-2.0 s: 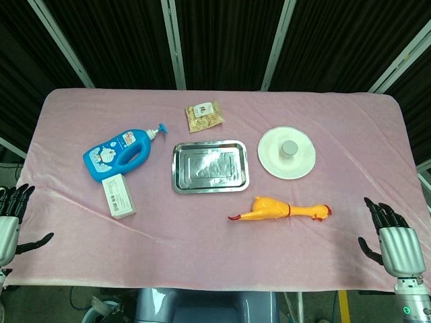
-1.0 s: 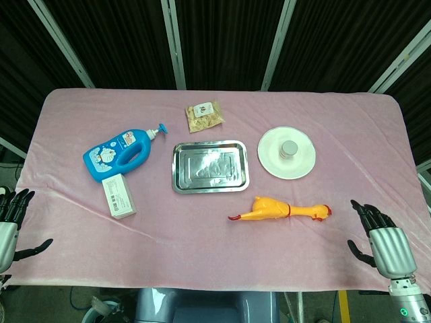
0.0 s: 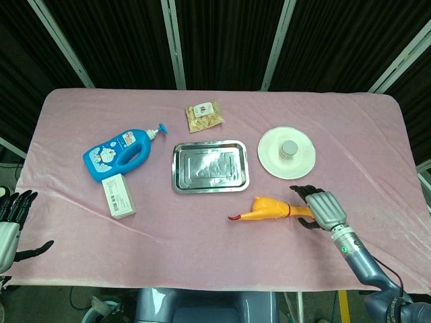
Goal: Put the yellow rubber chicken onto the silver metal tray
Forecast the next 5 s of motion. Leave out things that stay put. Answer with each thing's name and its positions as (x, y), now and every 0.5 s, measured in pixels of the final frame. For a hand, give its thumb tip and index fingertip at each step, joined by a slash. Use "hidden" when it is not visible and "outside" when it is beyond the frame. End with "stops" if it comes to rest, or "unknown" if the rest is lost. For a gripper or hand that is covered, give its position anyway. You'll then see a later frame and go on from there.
yellow rubber chicken: (279, 211) (279, 211) (279, 211) (273, 212) (269, 216) (259, 217) (241, 217) (231, 221) (227, 221) (226, 221) (230, 213)
left robot hand: (53, 241)/(37, 193) (54, 242)/(38, 193) (53, 243)/(36, 195) (58, 242)/(44, 195) (86, 235)/(83, 187) (125, 231)/(130, 184) (174, 231)/(186, 186) (207, 232)/(220, 188) (220, 233)/(229, 199) (222, 227)/(226, 205) (218, 232)/(228, 182)
right robot hand: (299, 218)/(290, 187) (298, 217)/(290, 190) (296, 218)/(292, 206) (290, 219)/(290, 208) (286, 226)/(288, 215) (276, 229)/(279, 217) (259, 230)/(262, 217) (250, 233)/(252, 220) (246, 232)/(249, 219) (246, 231)/(250, 218) (249, 225)/(254, 214)

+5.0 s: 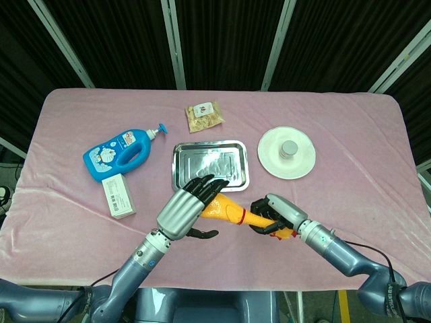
yellow rubber chicken: (230, 213) (233, 209) (235, 212) (236, 215) (241, 212) (242, 201) (220, 185) (205, 177) (204, 168) stops
left robot hand: (218, 232)/(228, 182) (218, 228)/(226, 184) (220, 218)/(225, 193) (221, 221)/(226, 196) (215, 229)/(224, 178) (197, 229)/(202, 175) (152, 225)/(150, 170) (135, 221)/(129, 167) (135, 219)/(129, 167) (134, 218)/(127, 167) (131, 216)/(124, 165)
right robot hand: (249, 225)/(254, 214) (252, 223)/(257, 212) (254, 225)/(258, 214) (255, 227)/(259, 215) (259, 226)/(263, 214) (261, 217)/(265, 205) (238, 199)/(242, 188) (223, 188)/(227, 177) (221, 179)/(225, 168) (220, 182)/(220, 167) (221, 185)/(219, 158)

